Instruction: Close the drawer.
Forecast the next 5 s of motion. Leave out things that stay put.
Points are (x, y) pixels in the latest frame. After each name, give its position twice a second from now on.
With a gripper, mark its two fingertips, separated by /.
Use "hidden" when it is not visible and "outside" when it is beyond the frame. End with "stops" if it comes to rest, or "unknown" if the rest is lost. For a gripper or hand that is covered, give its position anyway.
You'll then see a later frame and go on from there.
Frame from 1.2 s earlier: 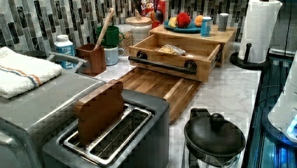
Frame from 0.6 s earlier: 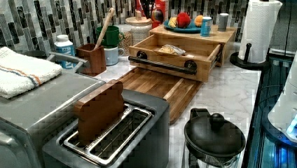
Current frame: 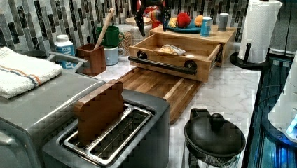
wooden drawer with black handle: (174, 57) (174, 57) (174, 57) (174, 57) (174, 57) (175, 56) (178, 54) (180, 52) (185, 49) (189, 45) (189, 45)
black robot gripper: (143, 36)/(165, 32) (144, 52)/(161, 46) (142, 60)/(153, 57) (141, 69)/(145, 67) (149, 69)/(151, 68) (158, 66)/(160, 65) (159, 64)/(161, 63) (162, 61)/(163, 61) (168, 56)/(169, 55) (172, 53)/(174, 52) (171, 54)/(173, 53)

